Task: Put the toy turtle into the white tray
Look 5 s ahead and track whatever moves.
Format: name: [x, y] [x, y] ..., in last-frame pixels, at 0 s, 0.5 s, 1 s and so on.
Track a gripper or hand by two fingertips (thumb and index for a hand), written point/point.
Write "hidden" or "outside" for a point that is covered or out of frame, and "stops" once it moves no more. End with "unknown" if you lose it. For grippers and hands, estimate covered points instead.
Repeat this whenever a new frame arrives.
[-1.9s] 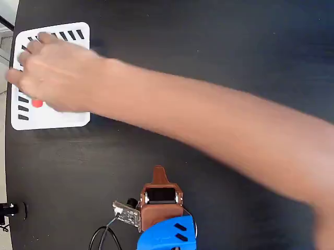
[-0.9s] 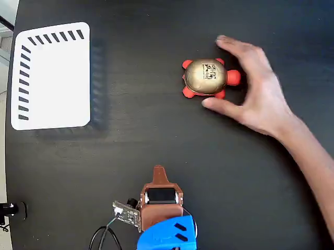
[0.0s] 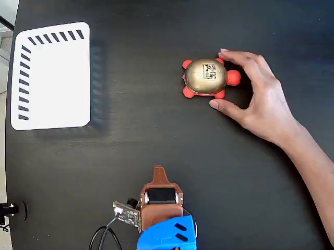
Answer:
gold and red toy turtle: [208, 78] [208, 78] [208, 78] [208, 78] [207, 82] [199, 117] stops
human hand: [210, 104]/[219, 55] [209, 103]/[219, 55] [209, 103]/[218, 54] [209, 103]/[218, 54] [209, 106]/[216, 57] [211, 134]/[204, 74] [212, 134]/[205, 70] outside outside outside outside

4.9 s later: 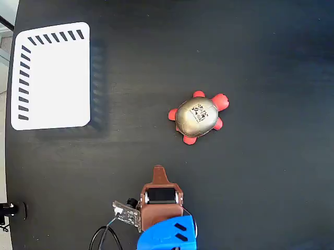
brown robot gripper: [159, 166]/[159, 169] [159, 166]/[159, 169] [159, 166]/[159, 169] [158, 166]/[158, 169] [157, 164]/[157, 168] [164, 151]/[165, 155] [179, 123]/[183, 131] [188, 98]/[198, 117] [186, 94]/[206, 129] [186, 94]/[211, 136] [187, 97]/[210, 135]

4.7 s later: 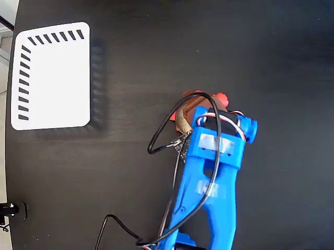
gold and red toy turtle: [198, 116] [198, 116] [199, 116] [194, 111] [185, 104] [123, 81] [61, 69] [47, 73] [47, 76] [56, 78] [57, 78]
brown robot gripper: [187, 95]/[211, 136] [186, 98]/[209, 134] [188, 103]/[207, 131] [184, 100]/[201, 126] [176, 92]/[193, 118] [112, 68]/[132, 95] [48, 57]/[71, 87] [33, 62]/[62, 102] [30, 63]/[64, 105] [33, 63]/[65, 105] [56, 71]/[79, 93]

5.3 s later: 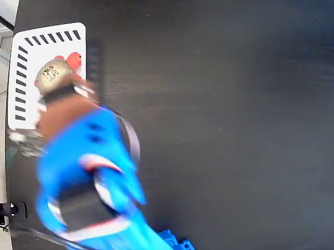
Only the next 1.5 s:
brown robot gripper: [71, 76]/[89, 84] [103, 109]/[115, 116] [135, 142]/[140, 147] [156, 164]/[157, 168]

